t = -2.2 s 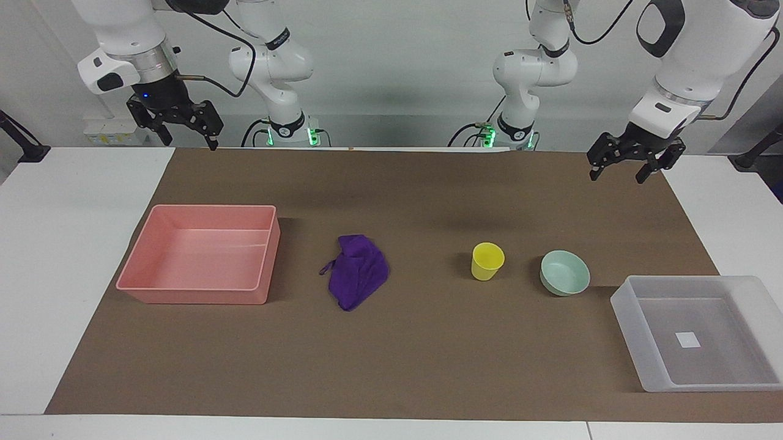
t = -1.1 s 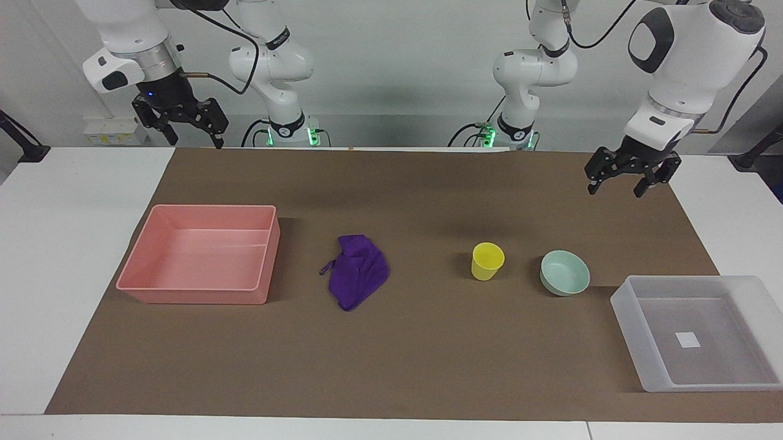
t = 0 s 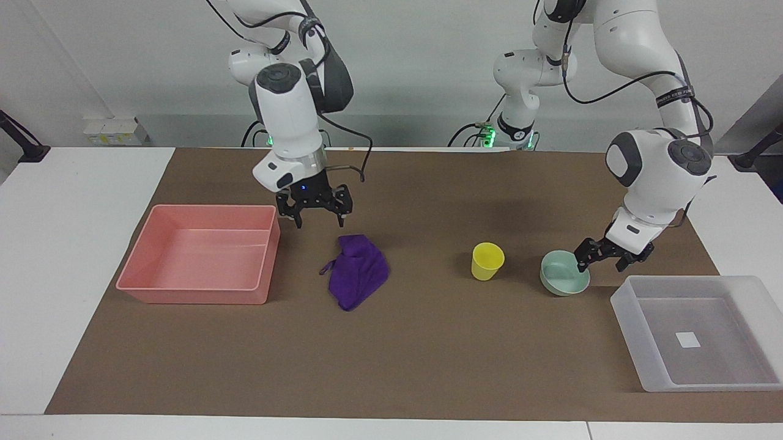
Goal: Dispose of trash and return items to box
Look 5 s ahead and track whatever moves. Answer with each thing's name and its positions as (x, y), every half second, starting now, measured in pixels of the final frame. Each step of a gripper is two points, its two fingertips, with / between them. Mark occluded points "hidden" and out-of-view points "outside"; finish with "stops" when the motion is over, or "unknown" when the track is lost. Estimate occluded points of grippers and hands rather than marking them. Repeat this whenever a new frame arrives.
purple cloth: (358, 271) (358, 271) (360, 274) (357, 270) (347, 258) (306, 237) (223, 232) (203, 246) (214, 256) stops
mint green bowl: (564, 273) (564, 273) (562, 273) (592, 275) (646, 288) (690, 319) (687, 332) (675, 332) stops
robot's left gripper: (583, 271)/(619, 270) (570, 287)/(603, 285) (572, 288)/(587, 287) (596, 272)/(597, 272) (670, 283)/(671, 283) (709, 318)/(710, 318) (706, 327)/(707, 327) (687, 325)/(690, 324) (690, 312)/(718, 302) (624, 269)/(661, 265) (523, 261)/(559, 262)
robot's right gripper: (302, 227)/(341, 226) (336, 266)/(370, 263) (346, 276)/(371, 274) (354, 270)/(358, 270) (350, 252)/(354, 252) (313, 226)/(317, 226) (217, 222)/(221, 222) (189, 241)/(193, 241) (202, 256)/(212, 256) (183, 252)/(220, 253) (190, 217)/(228, 223)

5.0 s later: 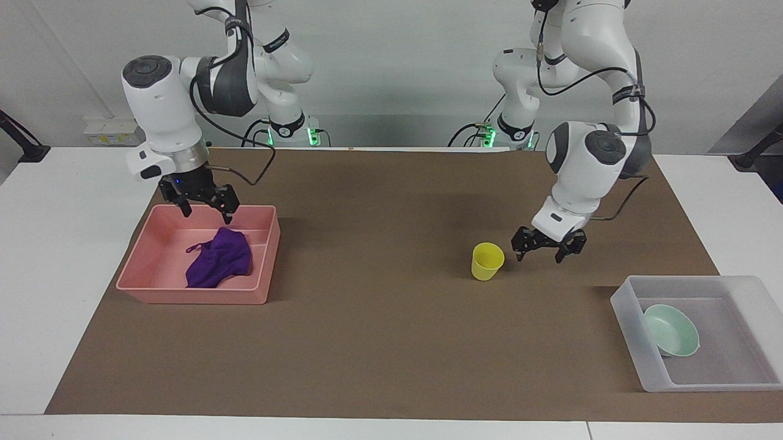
yellow cup: (487, 260) (487, 260) (485, 258) (512, 259) (595, 268) (666, 282) (680, 301) (678, 326) stops
robot's left gripper: (526, 261)/(562, 263) (488, 256)/(522, 257) (494, 260)/(501, 260) (524, 260)/(525, 260) (620, 268)/(621, 268) (693, 280)/(695, 280) (697, 311)/(698, 311) (692, 323)/(693, 323) (683, 322)/(702, 318) (665, 286)/(706, 285) (622, 212)/(668, 215)
robot's right gripper: (191, 219)/(228, 225) (170, 177)/(210, 185) (145, 148)/(185, 157) (155, 148)/(196, 156) (159, 149)/(201, 156) (160, 149)/(202, 156) (168, 150)/(210, 156) stops

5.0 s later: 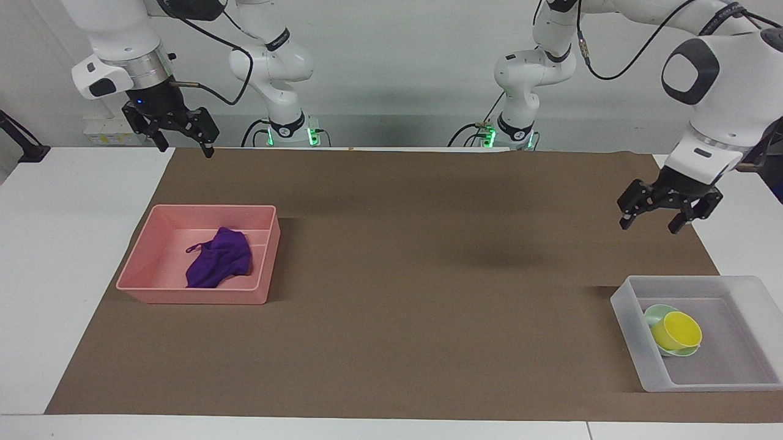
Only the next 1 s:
robot's left gripper: (623, 214)/(669, 218) (604, 177)/(650, 182) (597, 163)/(643, 169)

